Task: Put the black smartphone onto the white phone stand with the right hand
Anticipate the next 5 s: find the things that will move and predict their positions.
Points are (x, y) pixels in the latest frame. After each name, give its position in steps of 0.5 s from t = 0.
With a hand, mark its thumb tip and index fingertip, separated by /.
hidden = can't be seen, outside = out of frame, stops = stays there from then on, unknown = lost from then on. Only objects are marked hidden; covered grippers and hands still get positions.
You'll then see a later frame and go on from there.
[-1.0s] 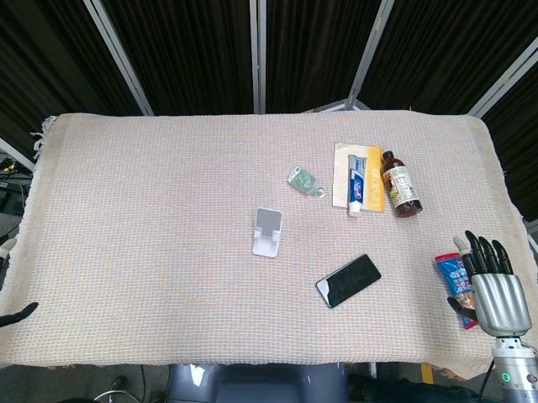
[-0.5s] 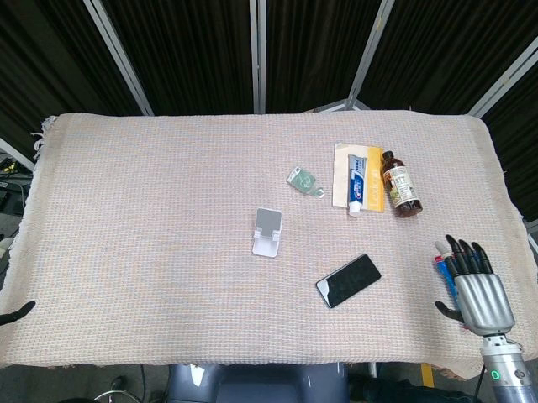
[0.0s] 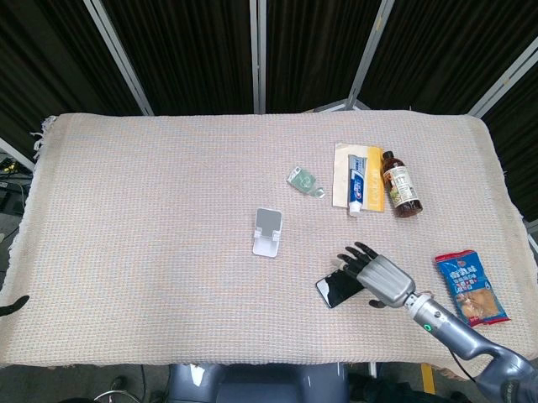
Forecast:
black smartphone: (348, 281) (348, 281) (348, 280) (344, 266) (314, 219) (279, 205) (268, 212) (272, 214) (264, 212) (268, 212) (269, 212)
right robot hand: (371, 303)/(334, 262) (351, 302)/(311, 271) (352, 298)/(319, 276) (348, 285)/(317, 269) (321, 235)/(286, 230) (291, 213)/(255, 212) (282, 218)/(246, 214) (287, 220)/(250, 216) (287, 221)/(236, 222) (315, 219)/(266, 214) (366, 252)/(345, 215)

